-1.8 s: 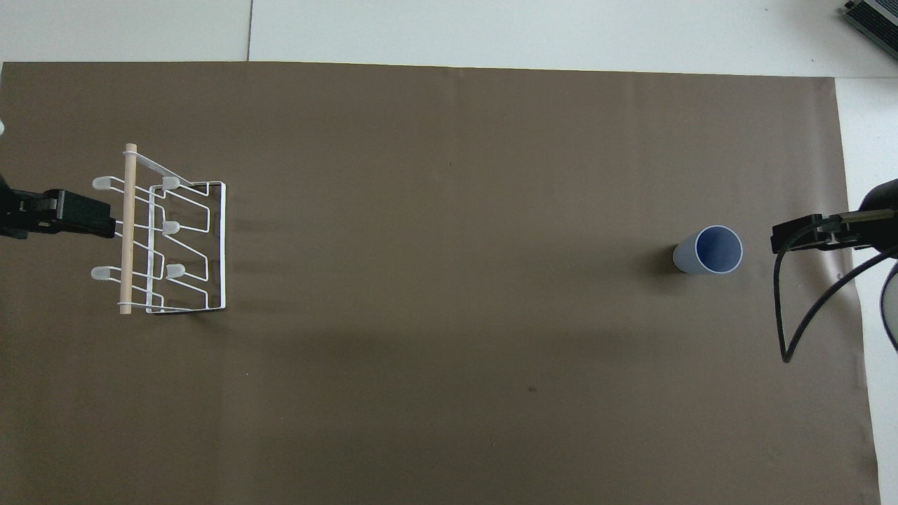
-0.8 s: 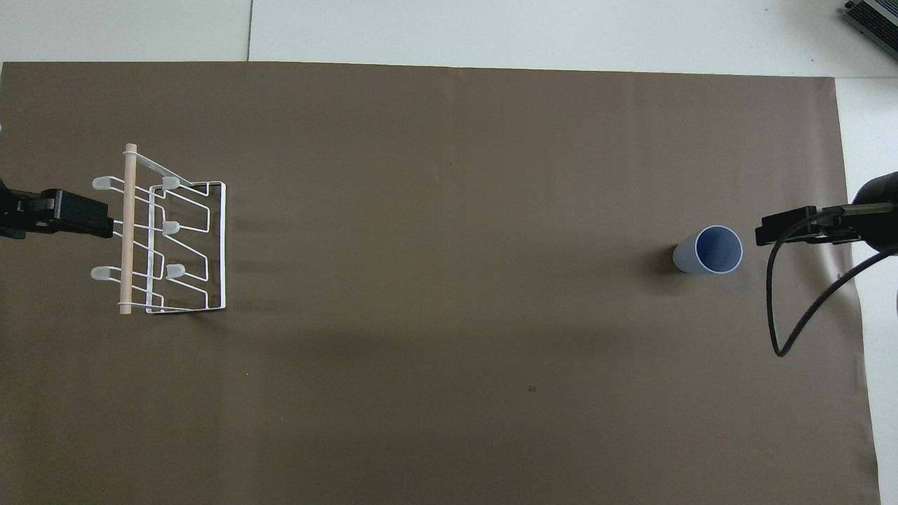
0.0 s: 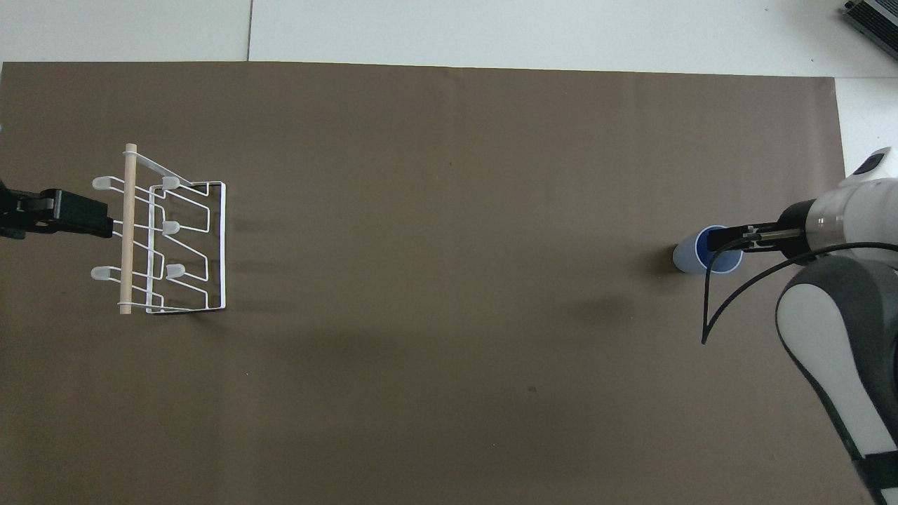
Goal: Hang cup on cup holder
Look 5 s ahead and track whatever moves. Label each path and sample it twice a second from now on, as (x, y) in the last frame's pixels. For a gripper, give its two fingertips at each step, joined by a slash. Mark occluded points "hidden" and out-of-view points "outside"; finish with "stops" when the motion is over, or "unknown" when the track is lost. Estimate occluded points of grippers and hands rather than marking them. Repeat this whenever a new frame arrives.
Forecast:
blue plastic cup: (707, 251) (707, 251) (707, 251) (707, 251) (707, 252) (701, 252) (684, 252) (646, 255) (574, 261) (474, 261) (373, 266)
robot's left gripper: (101, 228)/(18, 230) (101, 228)/(18, 230) (101, 228)/(18, 230) (101, 228)/(19, 230) (101, 227)/(19, 229) (102, 227)/(20, 228) (102, 226)/(20, 228) (125, 215)/(56, 236) (150, 214)/(109, 263) (175, 233)/(163, 308) (224, 194)/(228, 282)
robot's right gripper: (772, 239)/(712, 242) (741, 244)/(686, 248) (727, 244)/(675, 248) (709, 253)/(673, 255) (692, 253)/(690, 253) (690, 252)/(688, 252) (691, 252)/(688, 252) (655, 251)/(653, 251) (586, 257)/(585, 257) (494, 253)/(492, 252) (362, 257)/(359, 256)

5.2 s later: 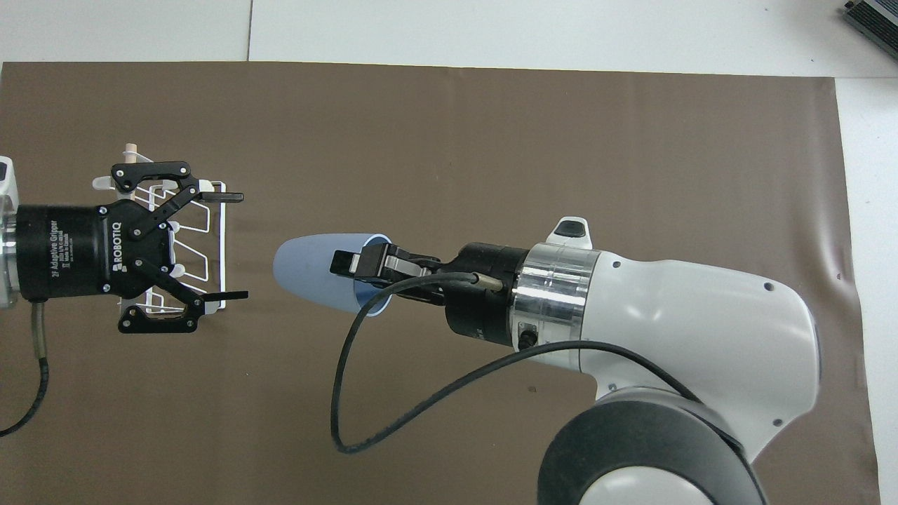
blue plastic cup: (334, 271) (338, 268) (338, 268) (338, 268) (338, 268) (329, 270) (303, 275) (270, 272) (201, 227) (152, 177) (143, 163)
robot's left gripper: (235, 200)/(240, 288) (254, 215)/(257, 298) (310, 230)/(308, 313) (307, 226)/(308, 307) (313, 232)/(314, 293) (312, 232)/(313, 292) (289, 236)/(284, 292) (239, 230)/(223, 281) (194, 187)/(166, 232) (118, 127)/(86, 166) (121, 119)/(84, 152)
robot's right gripper: (341, 265)/(338, 264) (345, 261)/(342, 260) (345, 261)/(342, 260) (346, 261)/(343, 260) (346, 262)/(343, 261) (353, 265)/(337, 256) (379, 275)/(330, 247) (426, 242)/(371, 231) (514, 189)/(453, 217) (583, 206)/(526, 252) (715, 217)/(652, 256)

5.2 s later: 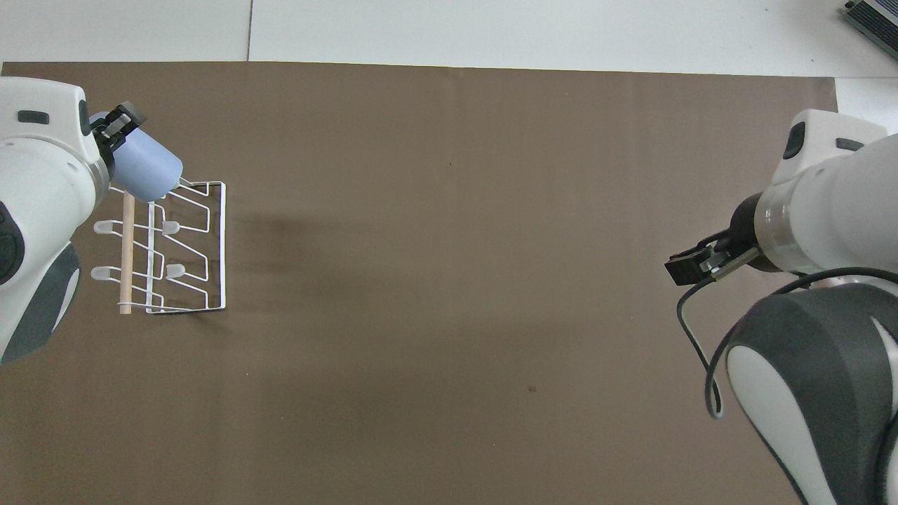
blue plastic cup: (140, 163) (150, 174) (161, 181) (174, 188) (188, 193) (188, 195) stops
robot's left gripper: (121, 121)/(82, 152) (134, 134)/(95, 163) (144, 144)/(106, 172) (154, 152)/(117, 180) (164, 153)/(120, 188) (158, 134)/(110, 175) (148, 146)/(90, 182) (140, 207)/(65, 221) (105, 228)/(22, 231) (86, 242)/(1, 241) (88, 250)/(3, 248)
robot's right gripper: (744, 224)/(679, 261) (799, 237)/(729, 257) (808, 234)/(737, 248) (816, 229)/(745, 242) (818, 234)/(744, 239) (810, 244)/(737, 243) (820, 244)/(747, 242) stops

